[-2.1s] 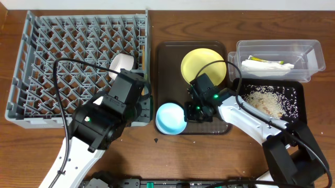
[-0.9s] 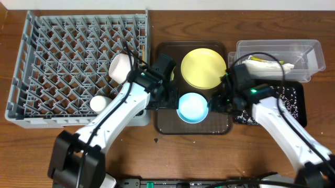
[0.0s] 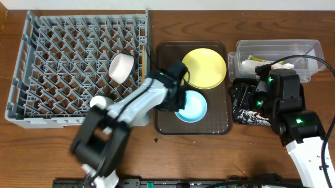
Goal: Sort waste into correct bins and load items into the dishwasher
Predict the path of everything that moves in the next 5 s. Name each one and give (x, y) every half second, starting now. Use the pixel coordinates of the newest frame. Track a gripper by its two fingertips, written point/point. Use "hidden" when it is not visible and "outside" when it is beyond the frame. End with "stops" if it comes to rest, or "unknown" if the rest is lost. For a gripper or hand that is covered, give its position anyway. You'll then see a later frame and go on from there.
light blue bowl: (191, 106) (151, 85) (106, 76) (64, 68) (68, 67) (72, 66) (73, 65) (74, 65) (81, 64) (85, 70) (86, 71)
robot's left gripper: (177, 108)/(178, 108) (91, 60)/(92, 60) (57, 62)/(58, 62) (53, 67)/(54, 67) (64, 67)/(66, 67) (63, 66)/(64, 66) (58, 63)/(59, 63) (62, 66)/(63, 66) (77, 64)/(84, 65) (85, 62)/(98, 64) (147, 63)/(161, 65)

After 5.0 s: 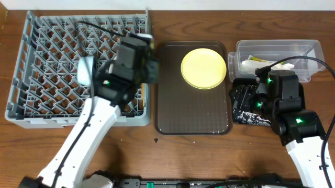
yellow plate: (204, 68) (204, 68) (204, 68) (188, 82) (191, 82) (180, 95) (121, 73) hidden hidden hidden (77, 77)
robot's left gripper: (143, 62)/(157, 63) (158, 76)/(173, 77) (145, 86)/(162, 88) (138, 86)/(160, 89) (143, 85)/(168, 89) (167, 90)/(169, 90) (105, 72)/(108, 73) (56, 63)/(60, 64) (61, 69)/(64, 69) (50, 59)/(76, 62) (70, 75)/(99, 72)
robot's right gripper: (231, 92)/(245, 95) (210, 89)/(222, 96) (204, 85)/(210, 91) (208, 91)/(208, 91) (213, 82)/(213, 82) (201, 85)/(204, 83) (207, 85)/(210, 84) (209, 84)/(213, 83) (209, 85)/(213, 84) (208, 85)/(214, 84) (215, 83)/(224, 81)

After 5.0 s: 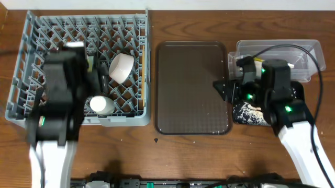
robot's left gripper: (70, 75)/(99, 72) (67, 103)/(98, 94) (67, 103)/(99, 94) (67, 103)/(99, 94) (67, 103)/(99, 94) (67, 103)/(99, 94) (61, 102)/(94, 92) (77, 102)/(103, 94) (86, 109)/(110, 103) stops
robot's right gripper: (215, 83)/(224, 81) (217, 94)/(243, 85) (218, 99)/(245, 88) (229, 107)/(257, 94) (227, 115)/(254, 104) stops

